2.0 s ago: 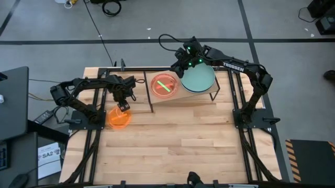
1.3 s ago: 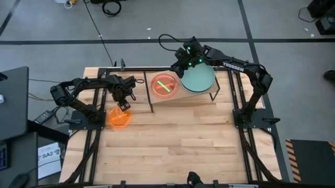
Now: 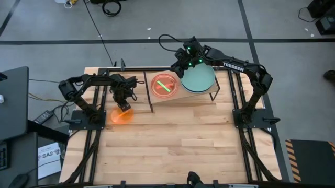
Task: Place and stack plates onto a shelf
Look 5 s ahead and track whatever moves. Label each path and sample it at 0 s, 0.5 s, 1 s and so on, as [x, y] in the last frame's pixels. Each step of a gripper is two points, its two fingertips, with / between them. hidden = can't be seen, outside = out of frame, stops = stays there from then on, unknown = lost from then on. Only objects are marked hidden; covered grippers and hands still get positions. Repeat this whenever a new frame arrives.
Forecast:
translucent orange plate: [122, 115] [123, 114] [124, 113] [122, 112] [121, 110] [124, 108] [129, 105] [134, 102] [144, 96] [156, 88] [165, 82]
robot's left gripper: [119, 105]/[121, 108] [120, 107]/[120, 108] [120, 107]/[120, 107] [119, 105]/[119, 105] [115, 100]/[115, 100] [116, 94]/[116, 94] [118, 89]/[118, 89] [121, 94]/[121, 94] [136, 84]/[136, 84] [151, 74]/[151, 74] [156, 77]/[156, 77]
robot's right gripper: [169, 70]/[171, 67] [169, 70]/[171, 67] [169, 70]/[171, 67] [171, 68]/[172, 65] [175, 65]/[177, 62] [181, 63]/[182, 60] [183, 65]/[184, 62] [183, 65]/[184, 62] [184, 71]/[185, 68] [189, 74]/[189, 69] [195, 85]/[195, 80]

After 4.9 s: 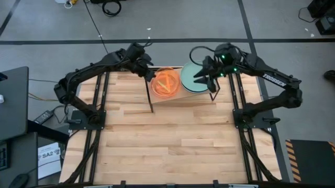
robot's left gripper: [155, 76]/[155, 76] [153, 78]/[153, 78] [152, 76]/[153, 76] [154, 73]/[156, 75] [172, 80]/[172, 83] [156, 86]/[156, 88] [137, 94]/[137, 96] [131, 98]/[132, 100] stops
robot's right gripper: [193, 81]/[193, 77] [203, 87]/[203, 83] [206, 88]/[206, 83] [206, 88]/[206, 83] [198, 83]/[198, 78] [207, 90]/[207, 85] [215, 93]/[215, 89] [220, 95]/[220, 91] [217, 98]/[217, 93] [213, 99]/[213, 95] [209, 102]/[209, 98]

